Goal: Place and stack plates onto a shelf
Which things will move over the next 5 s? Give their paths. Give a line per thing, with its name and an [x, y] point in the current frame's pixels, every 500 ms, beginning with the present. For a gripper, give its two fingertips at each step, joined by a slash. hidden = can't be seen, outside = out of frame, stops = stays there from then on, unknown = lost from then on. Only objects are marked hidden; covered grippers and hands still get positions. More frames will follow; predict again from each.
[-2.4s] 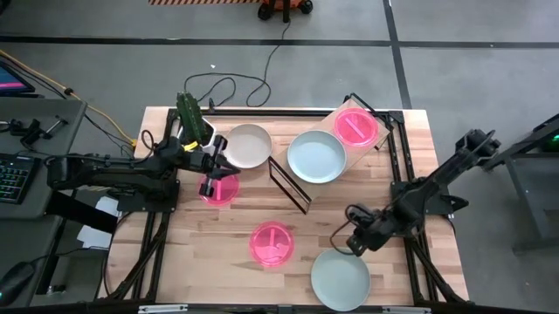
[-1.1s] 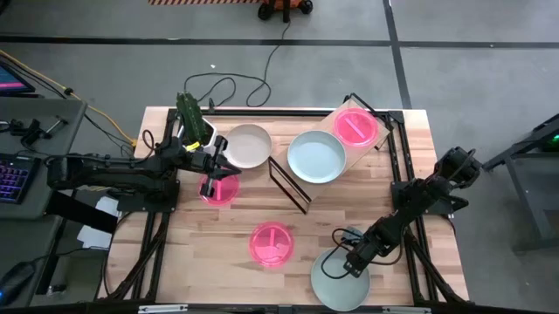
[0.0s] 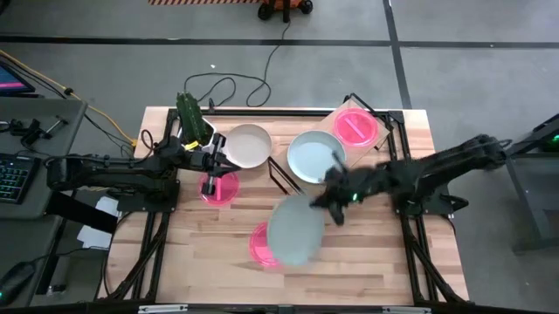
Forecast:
light blue plate: [295, 230] [304, 200] [312, 169] [317, 152] stops
robot's right gripper: [310, 204]/[310, 204] [343, 132]/[343, 132] [345, 143]/[345, 143] [342, 149]/[346, 147] [339, 149]/[346, 144] [339, 166]/[346, 158] [350, 170]/[356, 165] [351, 157]/[352, 156] [344, 157]/[344, 157] [346, 148]/[346, 148] [344, 151]/[344, 151]

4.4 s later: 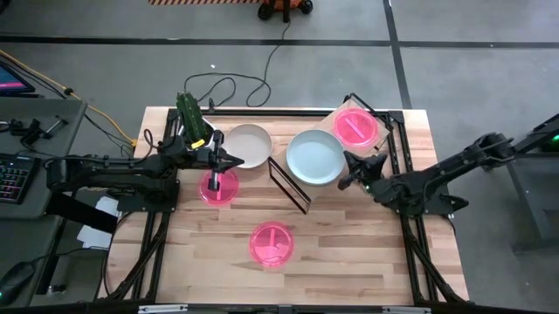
pink divided plate: [218, 186] [218, 186] [218, 186] [218, 186] [218, 186] [224, 177] [239, 157] [254, 136] [280, 127] [312, 125] [344, 124]
robot's left gripper: [245, 161]/[245, 161] [238, 157]/[238, 157] [239, 169]/[238, 173] [232, 181]/[233, 192] [227, 195]/[229, 206] [225, 197]/[227, 204] [226, 202]/[226, 202] [241, 171]/[241, 171] [280, 131]/[280, 131] [316, 131]/[316, 131] [342, 140]/[342, 140]
robot's right gripper: [344, 152]/[344, 152] [343, 152]/[343, 152] [346, 150]/[346, 150] [346, 150]/[346, 150] [346, 150]/[346, 150] [346, 150]/[346, 150] [345, 151]/[345, 151] [343, 152]/[343, 152] [339, 156]/[339, 156] [335, 165]/[335, 165] [334, 168]/[334, 168]

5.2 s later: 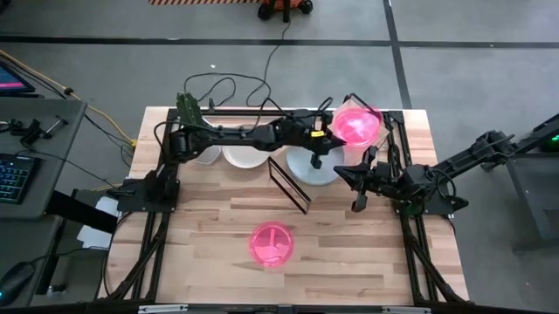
robot's left gripper: [346, 142]/[346, 142] [347, 138]/[347, 138] [346, 131]/[346, 137] [338, 125]/[336, 134] [292, 141]/[289, 150] [252, 164]/[251, 174] [243, 162]/[243, 172] stops
robot's right gripper: [334, 168]/[334, 168] [334, 168]/[334, 168] [334, 168]/[334, 168] [334, 168]/[334, 168] [333, 169]/[334, 169] [326, 186]/[326, 186] [295, 233]/[295, 223] [295, 259]/[293, 248] [295, 254]/[291, 244] [294, 251]/[289, 242] [288, 244]/[287, 244]

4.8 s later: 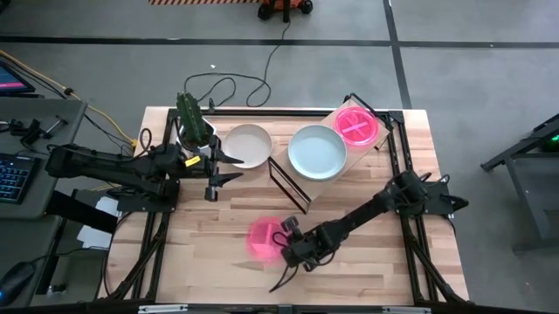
pink divided plate: [268, 240] [274, 228] [274, 228] [275, 227] [274, 225] [270, 229] [265, 235] [262, 241] stops
robot's right gripper: [289, 244]/[288, 243] [284, 246]/[284, 246] [279, 249]/[279, 246] [275, 254]/[271, 244] [273, 247]/[271, 238] [274, 241]/[274, 241] [271, 253]/[271, 253] [275, 249]/[275, 249] [296, 238]/[296, 238] [282, 248]/[284, 244] [278, 234]/[284, 228]

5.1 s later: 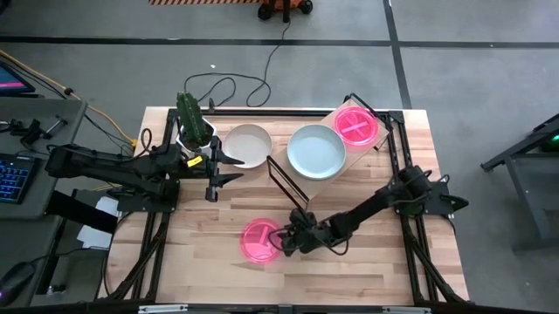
pink divided plate: [262, 241] [261, 241] [266, 260] [264, 258] [263, 256] [291, 200] [318, 145] [364, 117] [360, 121] [351, 123] [351, 123]
robot's right gripper: [278, 234]/[284, 228] [279, 234]/[282, 231] [276, 239]/[276, 239] [270, 237]/[270, 237] [266, 230]/[266, 230] [278, 201]/[278, 201] [326, 136]/[326, 136] [391, 110]/[391, 110] [386, 115]/[386, 115] [374, 116]/[374, 116] [373, 117]/[373, 117]

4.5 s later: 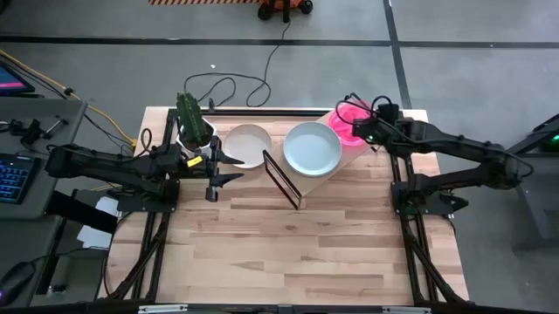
robot's left gripper: [244, 164]/[244, 174] [245, 164]/[244, 174] [245, 164]/[244, 174] [245, 166]/[245, 176] [246, 167]/[245, 176] [252, 160]/[253, 168] [243, 170]/[242, 178] [255, 151]/[255, 153] [261, 152]/[261, 152] [263, 150]/[263, 150] [269, 151]/[269, 151]
robot's right gripper: [374, 116]/[374, 116] [373, 117]/[373, 117] [370, 118]/[375, 117] [374, 128]/[381, 126] [363, 146]/[369, 143] [340, 163]/[345, 159] stops

